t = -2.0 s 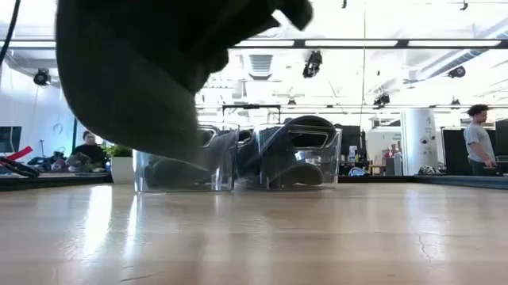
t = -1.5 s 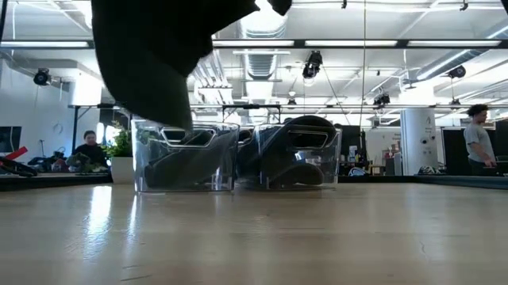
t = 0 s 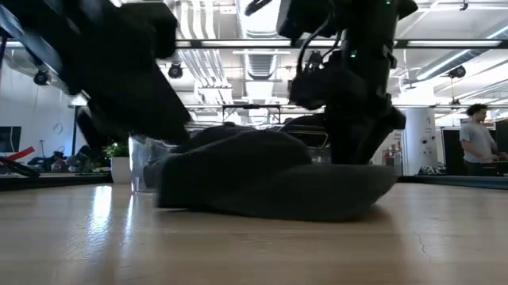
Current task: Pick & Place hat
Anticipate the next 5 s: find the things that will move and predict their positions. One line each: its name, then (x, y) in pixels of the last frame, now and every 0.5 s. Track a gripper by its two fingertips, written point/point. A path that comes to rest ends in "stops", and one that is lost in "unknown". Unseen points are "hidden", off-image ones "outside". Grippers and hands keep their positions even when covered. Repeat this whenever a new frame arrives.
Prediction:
dark grey baseball cap: (271, 174) (245, 175) (218, 176) (194, 179) (183, 180) (183, 172) (177, 164) (162, 171) (141, 172) (128, 175) (120, 177)
robot's left gripper: (186, 142)/(189, 129) (162, 166)/(166, 162) (81, 144)/(90, 132) (77, 184)/(88, 175) (72, 204)/(85, 192) (99, 199)/(108, 187) (117, 165)/(122, 149) (51, 167)/(53, 149) (23, 178)/(25, 160) outside outside/(9, 207)
robot's right gripper: (343, 181)/(351, 182) (256, 144)/(268, 155) (294, 165)/(302, 170) (281, 204)/(291, 208) (271, 214)/(281, 217) (258, 209)/(268, 214) (260, 210)/(270, 214) (262, 212)/(274, 217) (247, 206)/(267, 217) (232, 201)/(261, 218) (225, 199)/(259, 219)

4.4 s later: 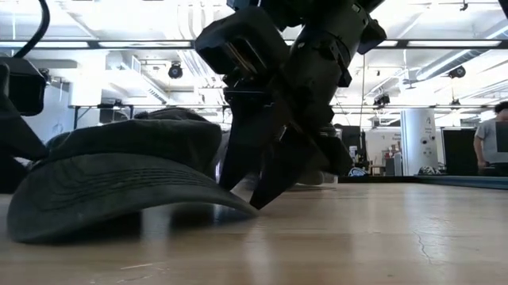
dark grey baseball cap: (129, 174) (121, 177) (117, 177) (144, 152) (157, 138) (167, 75) (183, 20) (192, 74) (192, 95) (196, 114) (208, 128)
clear plastic bin holding caps: (183, 156) (183, 156) (183, 156) (183, 156) (183, 156) (183, 156) (183, 156) (183, 156) (183, 156) (149, 154) (145, 154)
robot's left gripper: (16, 213)/(22, 184) outside/(9, 187) (14, 256)/(29, 226) (95, 182)/(104, 147) (128, 123)/(132, 94) (143, 57)/(143, 55) (188, 2)/(187, 1) (200, 72)/(200, 71) (202, 113)/(204, 108) (190, 124)/(195, 108) (181, 112)/(181, 111)
robot's right gripper: (231, 199)/(256, 213) (225, 199)/(259, 219) (217, 189)/(252, 212) (216, 180)/(250, 202) (206, 171)/(239, 191) (250, 160)/(277, 174) (271, 111)/(293, 127) (305, 120)/(326, 130) (306, 121)/(328, 131) (305, 120)/(326, 131) (234, 86)/(261, 107)

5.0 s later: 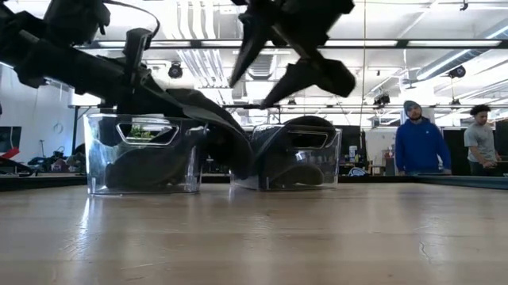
dark grey baseball cap: (208, 128) (214, 133) (214, 133) (214, 127) (215, 97) (187, 63) (164, 62) (155, 82) (147, 97) (155, 110) (164, 107)
clear plastic bin holding caps: (145, 154) (144, 154) (144, 154) (144, 154) (144, 154) (144, 154) (145, 154) (148, 154) (172, 155) (175, 156) (179, 156)
robot's left gripper: (181, 112)/(181, 111) (185, 82)/(185, 82) (178, 97)/(181, 91) (194, 114)/(203, 99) (207, 94)/(207, 94) (175, 9)/(175, 9) (141, 48)/(141, 47) (137, 72)/(137, 70) (124, 118)/(128, 109) (128, 132)/(136, 123) (141, 126)/(149, 122)
robot's right gripper: (234, 86)/(261, 107) (239, 94)/(265, 111) (255, 106)/(280, 120) (256, 106)/(281, 120) (263, 110)/(288, 122) (265, 110)/(289, 122) (261, 108)/(286, 121) (260, 105)/(285, 120) (248, 91)/(273, 107) (211, 62)/(233, 82) (197, 83)/(215, 100)

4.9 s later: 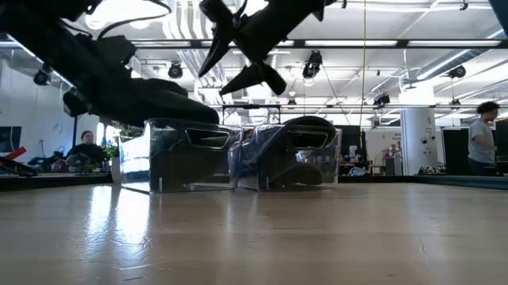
dark grey baseball cap: (164, 108) (164, 102) (164, 101) (161, 106) (166, 120) (176, 127) (178, 127) (178, 127) (178, 127) (180, 132) (195, 104)
clear plastic bin holding caps: (179, 156) (175, 155) (173, 155) (173, 154) (194, 155) (209, 155) (210, 155) (210, 155) (210, 155) (213, 156) (233, 158)
clear plastic bin holding caps: (287, 157) (288, 157) (289, 157) (289, 157) (303, 157) (313, 158) (313, 158) (313, 158) (313, 158) (315, 158) (330, 159)
robot's left gripper: (141, 124)/(149, 118) (139, 139)/(147, 132) (118, 151)/(126, 144) (120, 146)/(128, 139) (95, 127)/(103, 119) (107, 121)/(115, 114) (125, 108)/(133, 101) (127, 108)/(135, 101) (126, 108)/(134, 102) (127, 110)/(135, 103) (129, 106)/(137, 99)
robot's right gripper: (201, 74)/(219, 92) (192, 114)/(212, 128) (190, 92)/(210, 106) (153, 75)/(171, 89) (167, 115)/(186, 122) (184, 109)/(203, 114) (221, 87)/(239, 93) (241, 93)/(260, 107) (232, 106)/(250, 123) (219, 114)/(229, 125) (230, 65)/(230, 65)

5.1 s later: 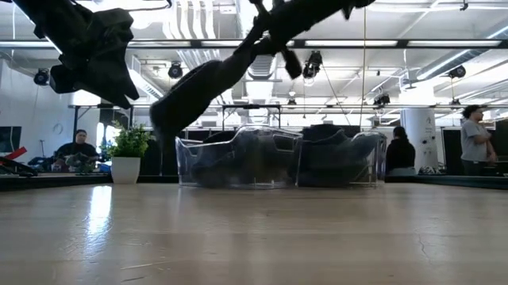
dark grey baseball cap: (198, 97) (241, 114) (237, 128) (238, 132) (243, 134) (244, 135) (243, 134) (242, 134) (241, 133) (243, 132) (246, 131)
clear plastic bin holding caps: (238, 158) (240, 158) (240, 158) (241, 158) (248, 158) (249, 158) (249, 158) (248, 158) (248, 158) (242, 157) (235, 157)
robot's left gripper: (129, 106)/(137, 99) (127, 107)/(136, 100) (127, 108)/(135, 100) (126, 108)/(134, 100) (126, 108)/(134, 101) (126, 108)/(134, 101) (138, 140)/(150, 133) (146, 156)/(161, 151) (152, 168)/(167, 164) (163, 167)/(176, 164) (179, 155)/(191, 153)
robot's right gripper: (234, 56)/(234, 56) (269, 73)/(269, 73) (264, 113)/(265, 114) (264, 119)/(274, 123) (278, 123)/(295, 129) (304, 99)/(319, 104) (363, 87)/(380, 87) (368, 129)/(379, 128) (363, 161)/(370, 160) (365, 153)/(370, 154) (368, 140)/(372, 142)

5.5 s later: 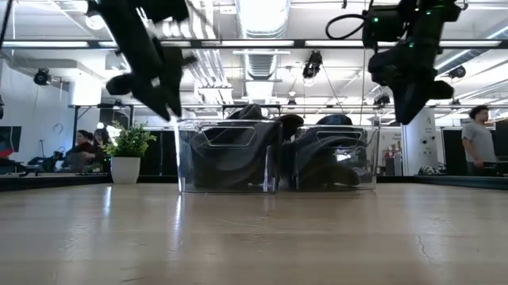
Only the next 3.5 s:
robot's left gripper: (167, 122)/(178, 120) (178, 142)/(192, 133) (191, 165)/(204, 161) (182, 161)/(195, 156) (179, 151)/(191, 146) (193, 102)/(203, 92) (193, 85)/(201, 74) (190, 81)/(198, 68)
robot's right gripper: (398, 121)/(403, 123) (398, 135)/(403, 137) (403, 138)/(408, 140) (382, 139)/(386, 142) (382, 135)/(386, 138) (338, 37)/(340, 43) outside outside

